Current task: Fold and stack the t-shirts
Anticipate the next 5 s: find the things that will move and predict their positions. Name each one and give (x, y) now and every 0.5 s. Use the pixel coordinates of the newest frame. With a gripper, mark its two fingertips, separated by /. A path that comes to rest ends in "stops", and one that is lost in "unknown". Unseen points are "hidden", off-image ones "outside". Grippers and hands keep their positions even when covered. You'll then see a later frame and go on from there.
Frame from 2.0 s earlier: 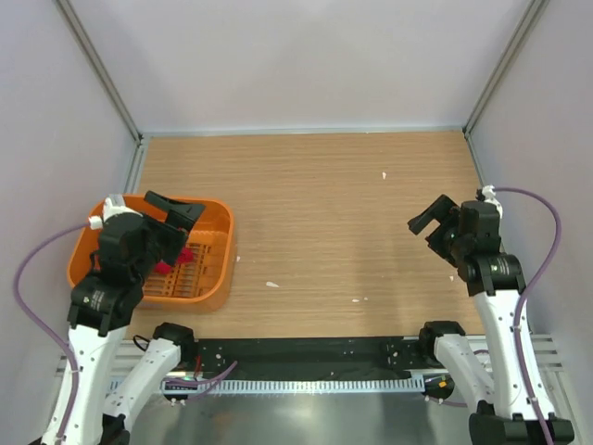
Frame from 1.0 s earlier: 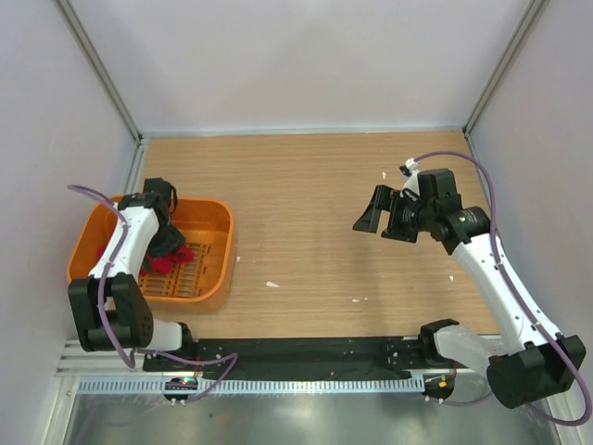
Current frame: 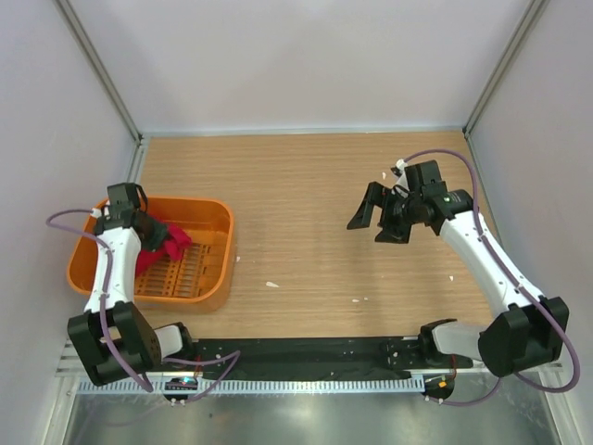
red t-shirt: (156, 246) (247, 195) (298, 197) (311, 247) (320, 281) (314, 263) (289, 178) (323, 233) (320, 243) (313, 237) (290, 230)
robot's left gripper: (166, 241)/(167, 240) (196, 141)/(196, 140) (261, 243)/(291, 240) (258, 247)/(271, 247) (271, 265)/(289, 266) (250, 248)/(267, 248) (219, 244)/(237, 242) (216, 246)/(246, 246) (271, 240)/(297, 239) (288, 241)/(300, 239) (258, 186)/(258, 186)
robot's right gripper: (349, 226)/(374, 238) (341, 216)/(365, 231) (355, 210)/(383, 220) (325, 294)/(340, 292) (329, 290)/(340, 288) (300, 204)/(300, 204) (354, 123)/(354, 123) (313, 169)/(313, 169) (311, 184)/(311, 184) (307, 184)/(307, 184) (328, 180)/(328, 180)

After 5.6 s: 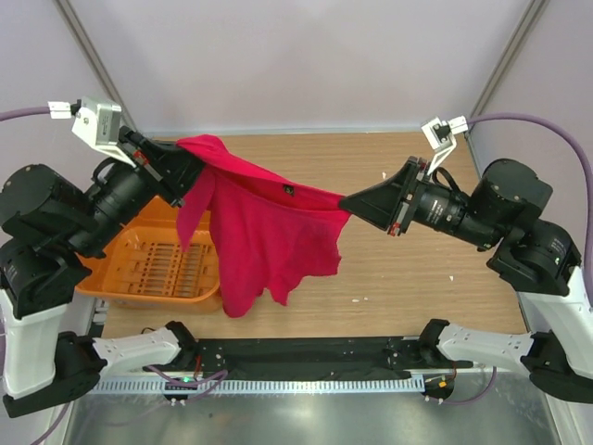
red t-shirt: (264, 222) (331, 250) (341, 271) (343, 269) (359, 254) (366, 245) (366, 242) (367, 234) stops
robot's left gripper: (217, 141)/(217, 141) (352, 176)/(378, 184) (288, 229)/(308, 235) (303, 278)/(313, 281) (325, 225)/(340, 228) (284, 247)/(302, 250) (282, 266)/(297, 267) (278, 280)/(283, 281) (274, 280)/(279, 281) (277, 271)/(284, 273) (281, 266)/(281, 266)
robot's right gripper: (341, 198)/(341, 198) (431, 233)/(444, 241) (375, 259)/(398, 266) (375, 258)/(376, 259) (396, 245)/(398, 246) (373, 230)/(392, 238) (377, 272)/(379, 273) (394, 243)/(405, 250) (398, 268)/(409, 276) (397, 274)/(408, 282) (399, 280)/(411, 289)

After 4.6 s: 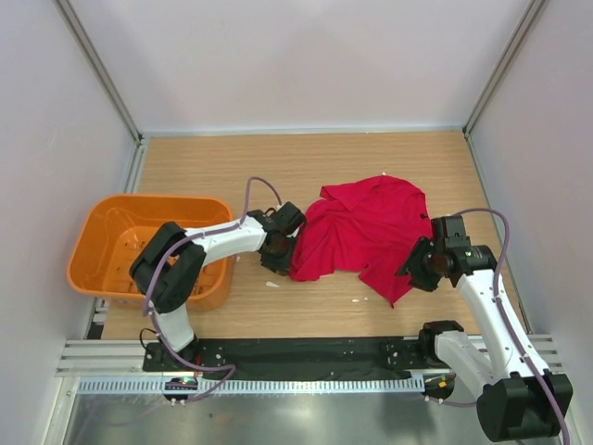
red t-shirt: (367, 233) (367, 233) (361, 235) (361, 235) (361, 235) (361, 235) (360, 234) (355, 231) (352, 213) (384, 215) (388, 233)
robot's left gripper: (277, 271)/(284, 272) (279, 265)/(279, 265) (267, 249)/(267, 249) (267, 256)/(267, 256) (265, 257)/(265, 257) (266, 258)/(266, 258) (265, 257)/(265, 257) (252, 254)/(252, 254) (234, 234)/(234, 234) (214, 205)/(214, 205) (174, 179)/(174, 179)
robot's right gripper: (397, 274)/(408, 282) (399, 282)/(412, 291) (396, 295)/(406, 304) (384, 298)/(391, 307) (386, 291)/(395, 303) (385, 295)/(393, 306) (381, 301)/(385, 306) (412, 261)/(412, 261) (509, 151)/(509, 151) (543, 122)/(543, 122) outside

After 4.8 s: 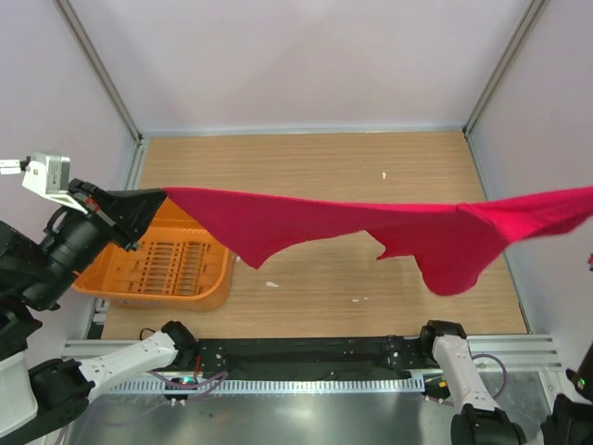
red t-shirt: (394, 227) (375, 246) (352, 222) (357, 180) (370, 122) (357, 177) (364, 216) (366, 230) (364, 227) (363, 235) (363, 238)
orange plastic basket: (152, 251) (152, 251) (152, 251) (153, 249) (153, 249) (153, 249) (154, 243) stops
robot's left gripper: (168, 187)/(168, 187) (233, 147)/(233, 147) (256, 149)/(256, 149) (249, 106)/(249, 106) (164, 69)/(164, 69) (177, 51)/(177, 51) (276, 137)/(276, 137) (273, 145)/(273, 145) (266, 157)/(266, 157) (253, 160)/(253, 160) (252, 175)/(252, 175)
robot's right gripper: outside (530, 94)/(530, 94) (434, 131)/(434, 131) (463, 90)/(463, 90) (571, 61)/(571, 61) (562, 43)/(562, 43) (442, 138)/(442, 138) (437, 142)/(437, 142) (440, 155)/(440, 155) (444, 183)/(444, 183) (445, 201)/(445, 201)

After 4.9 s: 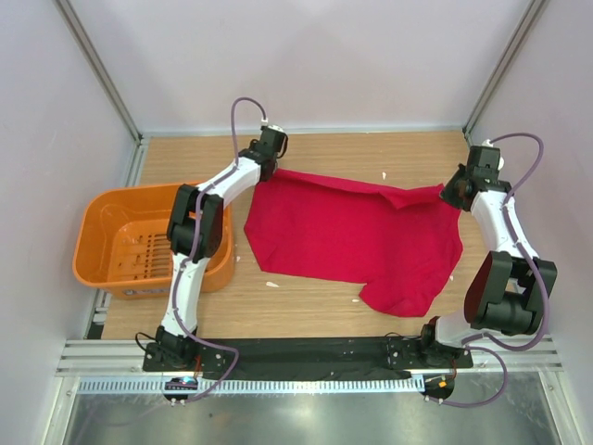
robot's left gripper: (252, 170)/(252, 170) (250, 185)/(250, 185) (245, 189)/(255, 191) (269, 162)/(277, 162) (269, 183)/(275, 184) (264, 192)/(270, 192) (262, 185)/(269, 186) (252, 185)/(258, 185) (251, 188)/(257, 188) (251, 196)/(258, 196) (249, 180)/(257, 179)
robot's right gripper: (445, 199)/(445, 199) (447, 207)/(447, 207) (444, 223)/(453, 230) (442, 184)/(454, 194) (441, 191)/(448, 197) (454, 197)/(454, 197) (453, 193)/(465, 204) (440, 230)/(446, 235) (436, 234)/(444, 242) (397, 225)/(409, 233) (292, 239)/(295, 240)

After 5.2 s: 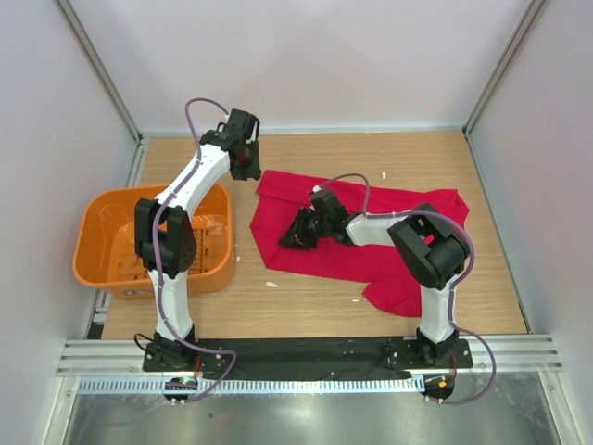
robot's left gripper: (249, 179)/(257, 178) (249, 179)/(257, 179) (249, 180)/(257, 180) (249, 181)/(257, 180) (249, 181)/(257, 180) (248, 180)/(257, 180) (263, 188)/(268, 188) (256, 186)/(259, 186) (253, 188)/(259, 187) stops
robot's right gripper: (280, 242)/(284, 244) (275, 241)/(280, 245) (277, 243)/(282, 246) (277, 242)/(280, 244) (260, 243)/(260, 243) (292, 211)/(301, 220) (414, 211)/(421, 221) (410, 225)/(417, 235) (410, 226)/(417, 236) (409, 228)/(416, 238) (415, 236)/(426, 248)

